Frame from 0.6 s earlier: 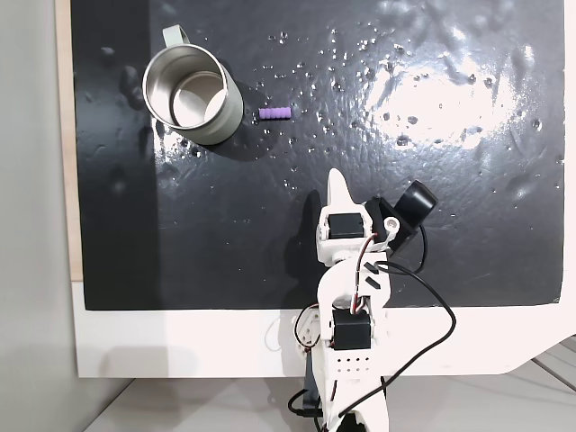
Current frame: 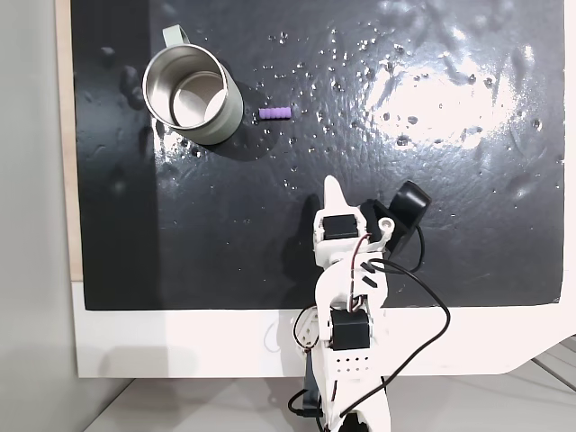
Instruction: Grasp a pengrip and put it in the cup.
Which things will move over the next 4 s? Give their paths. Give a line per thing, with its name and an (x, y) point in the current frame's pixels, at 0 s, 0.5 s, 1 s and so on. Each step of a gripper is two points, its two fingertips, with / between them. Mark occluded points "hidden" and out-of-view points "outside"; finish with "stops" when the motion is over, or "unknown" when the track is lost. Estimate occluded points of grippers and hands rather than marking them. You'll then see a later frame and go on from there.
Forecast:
gripper: (338, 178)/(338, 178) (294, 195)/(293, 187) (295, 147)/(298, 121) (276, 129)/(285, 96) (271, 134)/(278, 106) (271, 137)/(273, 131) (275, 114)/(275, 113) (257, 93)/(257, 91) (196, 87)/(196, 85)

